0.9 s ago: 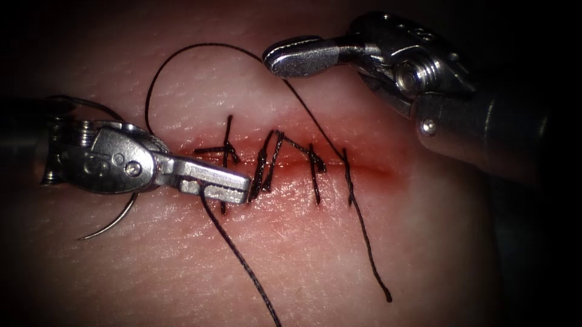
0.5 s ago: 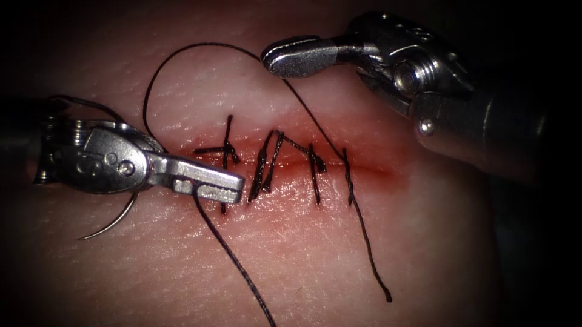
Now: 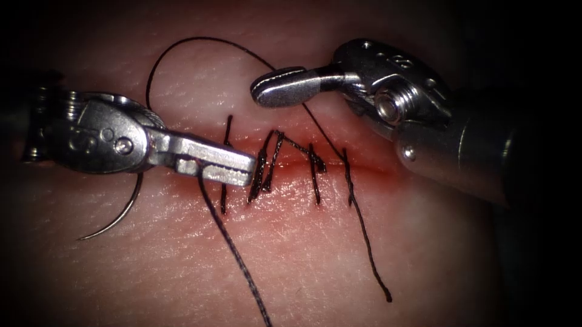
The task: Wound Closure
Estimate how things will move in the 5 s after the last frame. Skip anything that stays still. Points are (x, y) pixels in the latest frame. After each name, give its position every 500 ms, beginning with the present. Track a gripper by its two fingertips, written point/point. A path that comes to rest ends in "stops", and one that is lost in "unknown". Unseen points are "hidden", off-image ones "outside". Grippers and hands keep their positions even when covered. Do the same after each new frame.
black suture thread: (214, 156) (214, 161) (215, 162) (217, 164) (220, 162) (226, 150) (229, 153) (241, 161) (243, 163) (244, 167) (246, 175)
left gripper: (255, 163)/(250, 180) (281, 210)/(275, 228) (295, 231)/(288, 250) (310, 252)/(302, 272) (313, 266)/(306, 286) (282, 260)/(276, 277) (275, 223)/(269, 238) (270, 189)/(266, 203) (258, 148)/(254, 163) (255, 126)/(251, 140) (257, 126)/(253, 141)
right gripper: (251, 87)/(256, 97) (201, 96)/(205, 106) (159, 91)/(163, 101) (118, 86)/(121, 95) (94, 64)/(98, 73) (129, 0)/(135, 5) (165, 2)/(184, 38) (235, 55)/(260, 105) (253, 116)/(279, 153) (284, 174)/(311, 201) (314, 231)/(343, 251)

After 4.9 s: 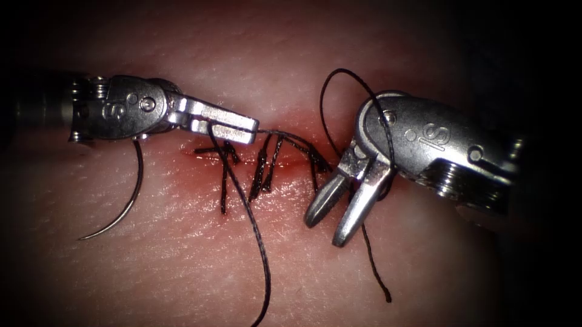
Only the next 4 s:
black suture thread: (246, 174) (249, 183) (252, 189) (254, 192) (255, 196) (256, 197) (257, 200) (257, 203) (257, 204)
left gripper: (257, 124)/(253, 139) (257, 134)/(253, 148) (263, 144)/(258, 157) (262, 146)/(257, 161) (262, 150)/(257, 164) stops
right gripper: (308, 223)/(337, 244) (335, 259)/(365, 277) (336, 263)/(390, 293) (341, 271)/(399, 302) (349, 276)/(408, 306) (349, 276)/(405, 307) (347, 282)/(398, 312) (350, 297)/(388, 320) (369, 311)/(377, 317)

